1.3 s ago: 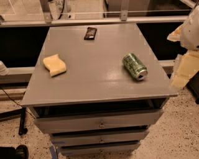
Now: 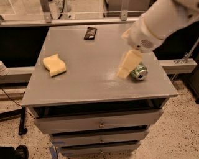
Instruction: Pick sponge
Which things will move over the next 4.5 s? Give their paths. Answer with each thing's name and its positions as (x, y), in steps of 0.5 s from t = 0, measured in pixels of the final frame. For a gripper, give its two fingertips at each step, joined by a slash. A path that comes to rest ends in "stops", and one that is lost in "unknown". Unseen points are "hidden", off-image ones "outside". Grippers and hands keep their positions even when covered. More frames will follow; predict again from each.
yellow sponge: (55, 65) (55, 65) (55, 65) (55, 65) (55, 65) (55, 63) (56, 62) (56, 60) (58, 52) (59, 43)
robot gripper: (119, 79)/(119, 71) (97, 76)/(98, 68) (90, 74)/(92, 66) (75, 74)/(77, 66) (58, 71)/(61, 63) (57, 70)/(60, 63) (56, 70)/(59, 62) (55, 69)/(58, 63) (58, 60)/(60, 55) (61, 52)/(63, 48)

